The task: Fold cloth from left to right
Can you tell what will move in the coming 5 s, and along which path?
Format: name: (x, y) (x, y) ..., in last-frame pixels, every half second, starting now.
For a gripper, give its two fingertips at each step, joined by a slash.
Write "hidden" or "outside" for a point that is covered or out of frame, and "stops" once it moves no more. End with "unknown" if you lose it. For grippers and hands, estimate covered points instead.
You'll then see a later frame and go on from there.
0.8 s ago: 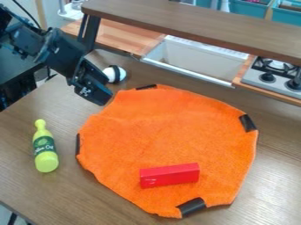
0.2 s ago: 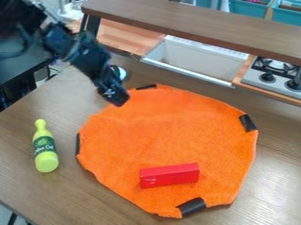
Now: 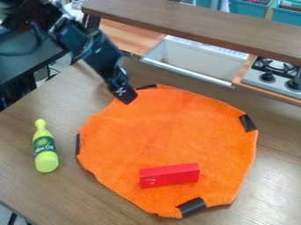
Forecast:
orange cloth: (168, 146) (168, 146) (168, 146) (168, 146) (168, 146) (168, 145) (167, 144) (166, 142) (166, 146) (166, 151) (167, 157)
black robot gripper: (127, 103)/(136, 96) (143, 90)/(152, 84) (152, 82)/(159, 76) (150, 88)/(158, 83) (150, 92)/(158, 87) (150, 96)/(158, 92) (149, 95)/(157, 91) (147, 93)/(155, 89) (151, 102)/(160, 98) (164, 121)/(176, 116) (176, 141)/(190, 135)

